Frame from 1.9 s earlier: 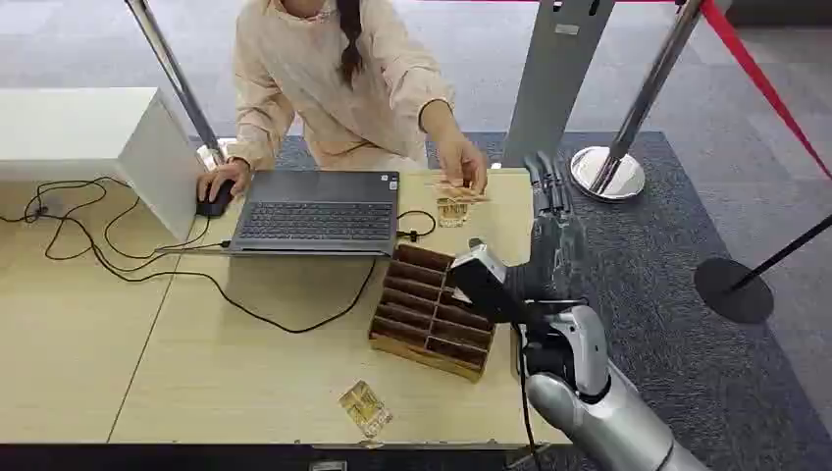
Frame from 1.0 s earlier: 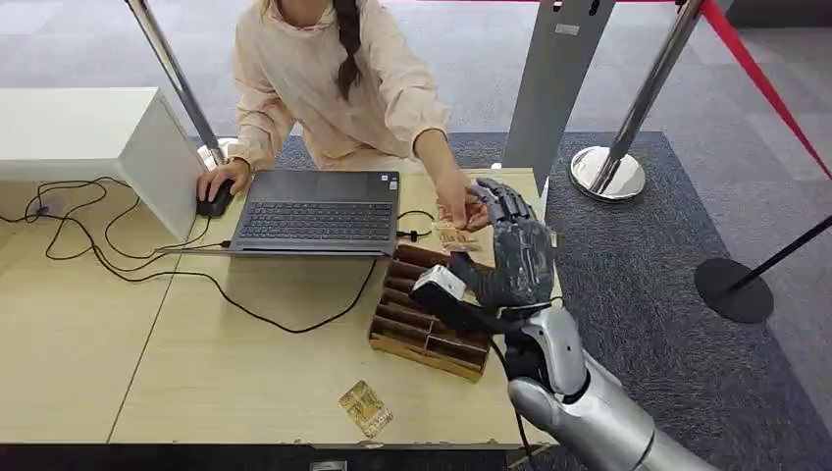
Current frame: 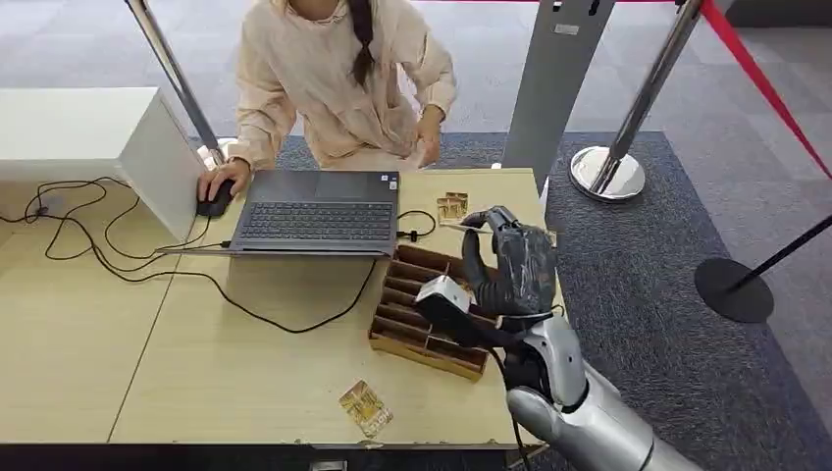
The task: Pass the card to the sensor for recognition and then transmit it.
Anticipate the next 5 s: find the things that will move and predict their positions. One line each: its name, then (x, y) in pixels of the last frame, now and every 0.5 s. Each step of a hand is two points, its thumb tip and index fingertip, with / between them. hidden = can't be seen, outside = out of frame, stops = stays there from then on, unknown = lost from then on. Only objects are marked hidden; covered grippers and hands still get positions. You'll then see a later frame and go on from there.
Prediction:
gold printed card: (468, 229) (507, 216) (563, 234) (591, 252) (582, 278) (563, 304) (553, 316) (557, 311) (561, 307) (527, 276) (484, 238)
right robot hand: (469, 233)/(464, 221) (511, 221)/(506, 210) (563, 239)/(563, 228) (598, 259)/(597, 247) (586, 285)/(582, 273) (566, 310)/(566, 298) (554, 320)/(556, 308) (557, 316)/(561, 304) (561, 312)/(565, 299) (529, 281)/(531, 268) (488, 244)/(488, 231)
human hand on the right: (419, 154)/(422, 167) (397, 112)/(398, 125) (398, 116)/(400, 131) (398, 118)/(402, 134) (398, 118)/(402, 134) (398, 118)/(402, 134) (398, 118)/(402, 134) (398, 118)/(402, 134) (398, 118)/(402, 134) (407, 135)/(409, 157) (419, 155)/(418, 186)

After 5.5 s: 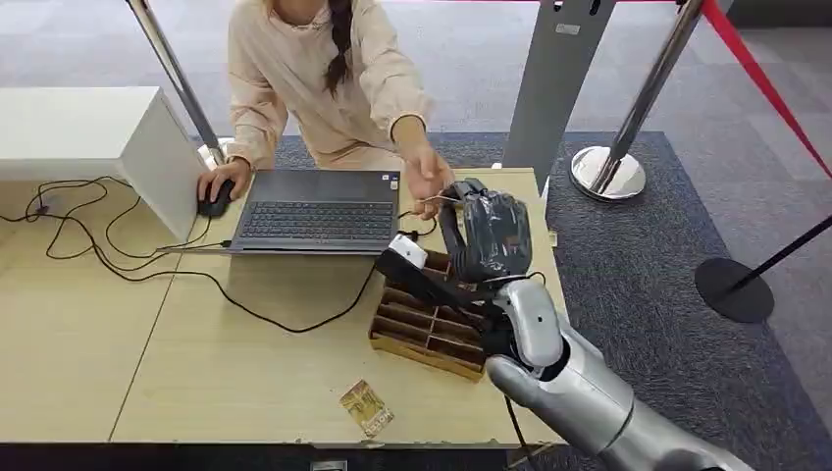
gold printed card: (441, 200) hidden hidden hidden (493, 213) stops
right robot hand: (447, 207)/(445, 194) (446, 233)/(458, 192) (444, 260)/(472, 190) (445, 291)/(478, 207) (446, 310)/(476, 229) (445, 309)/(468, 240) (444, 307)/(459, 250) (440, 308)/(448, 261) (434, 311)/(438, 269) (435, 312)/(439, 270) (441, 315)/(446, 271)
human hand on the right: (430, 176)/(426, 215) (453, 180)/(456, 208) (476, 184)/(486, 201) (476, 196)/(491, 208) (465, 205)/(481, 217) (457, 201)/(471, 213) (449, 196)/(461, 209) stops

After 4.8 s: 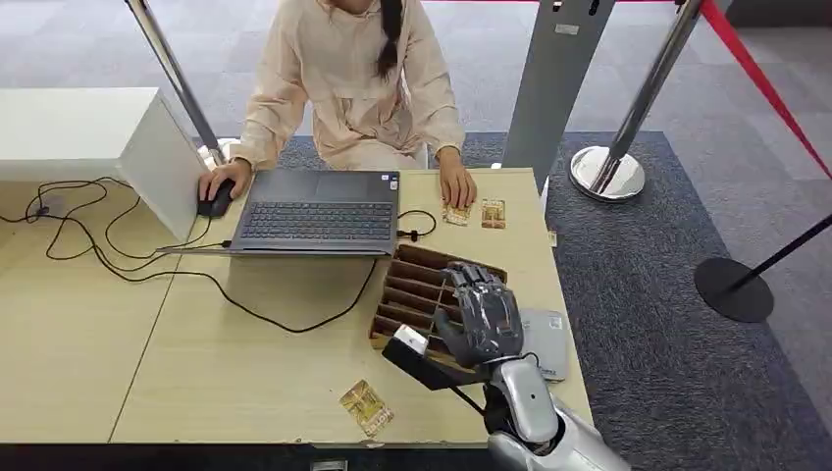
right robot hand: (439, 312)/(443, 271) (445, 319)/(450, 272) (446, 318)/(451, 272) (446, 311)/(451, 269) (448, 306)/(453, 265) (458, 309)/(463, 267) (467, 312)/(474, 269) (465, 307)/(471, 273) (460, 303)/(464, 277) (454, 308)/(458, 279) (452, 310)/(458, 276)

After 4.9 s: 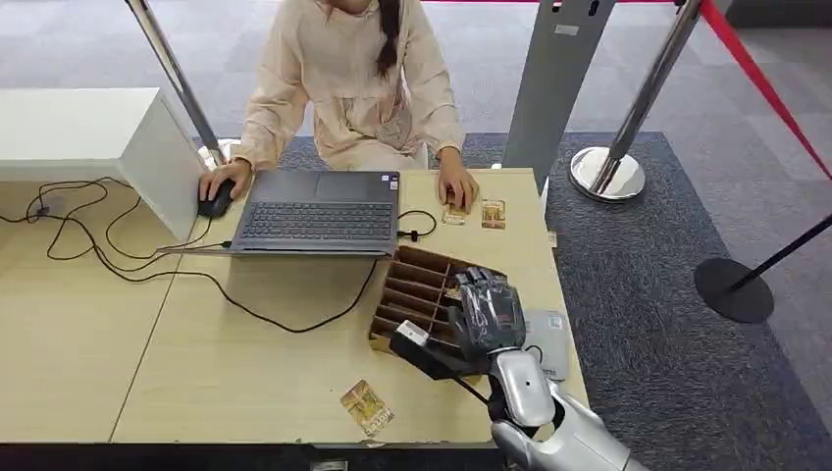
right robot hand: (452, 310)/(458, 276) (452, 316)/(455, 265) (451, 321)/(454, 258) (451, 318)/(454, 269) (450, 317)/(451, 273) (449, 317)/(450, 271) (448, 316)/(450, 273) (447, 315)/(450, 278) (448, 316)/(450, 277) (450, 319)/(450, 267) (453, 318)/(453, 269)

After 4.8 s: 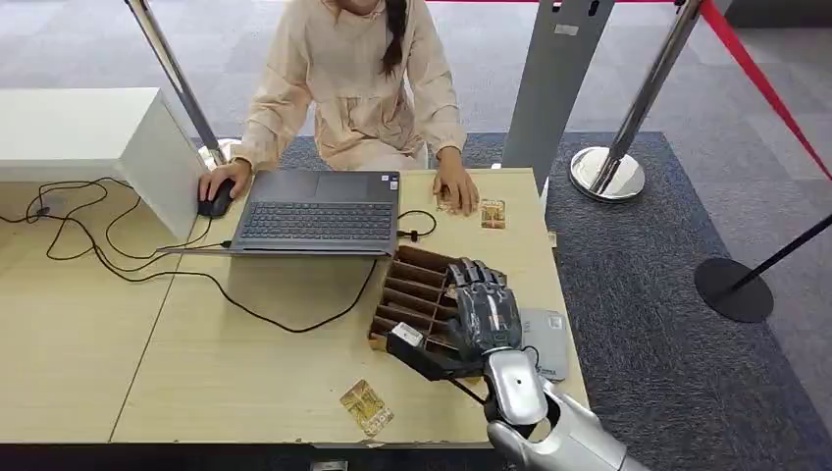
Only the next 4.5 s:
right robot hand: (452, 321)/(451, 265) (455, 314)/(455, 275) (456, 310)/(456, 280) (456, 311)/(456, 276) (456, 312)/(456, 273) (455, 311)/(456, 271) (459, 304)/(458, 277) (460, 302)/(459, 276) (460, 296)/(461, 272) (460, 290)/(462, 268)

